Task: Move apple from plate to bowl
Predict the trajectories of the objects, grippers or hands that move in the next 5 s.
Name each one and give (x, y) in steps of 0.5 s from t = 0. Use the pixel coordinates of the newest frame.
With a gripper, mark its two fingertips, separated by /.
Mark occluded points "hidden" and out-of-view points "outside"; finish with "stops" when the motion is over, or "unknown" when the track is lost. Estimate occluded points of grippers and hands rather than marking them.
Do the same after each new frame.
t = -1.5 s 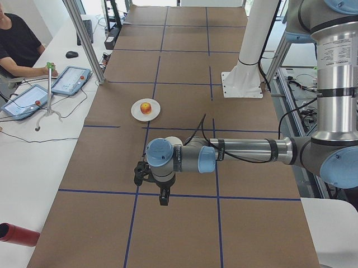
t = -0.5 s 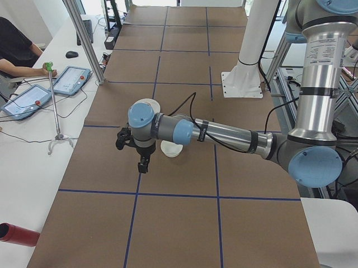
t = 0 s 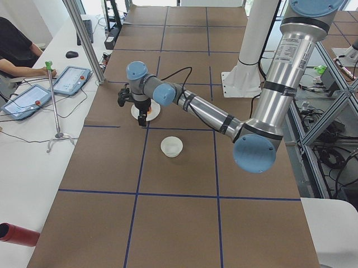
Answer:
red-yellow apple: (146, 108) (146, 108) (146, 108) (146, 108) (146, 108) (146, 108) (146, 106) (146, 103) (152, 111) (159, 126) (167, 140)
robot's left gripper: (144, 126)/(147, 112) (148, 113)/(150, 102) (146, 111)/(146, 100) (145, 110)/(145, 99) (147, 112)/(147, 101) (147, 114)/(147, 103) (146, 114)/(147, 106) (146, 108)/(147, 100) (156, 114)/(157, 105) (167, 136)/(168, 126) (168, 147)/(169, 136)

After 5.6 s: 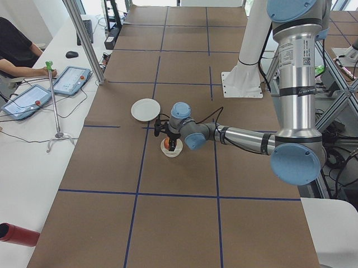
robot's left gripper: (170, 150)/(171, 139) (171, 150)/(172, 139) (171, 149)/(173, 135) (164, 144)/(167, 130) (141, 143)/(149, 130) (139, 174)/(147, 157) (161, 200)/(165, 180) (170, 200)/(173, 180) stops

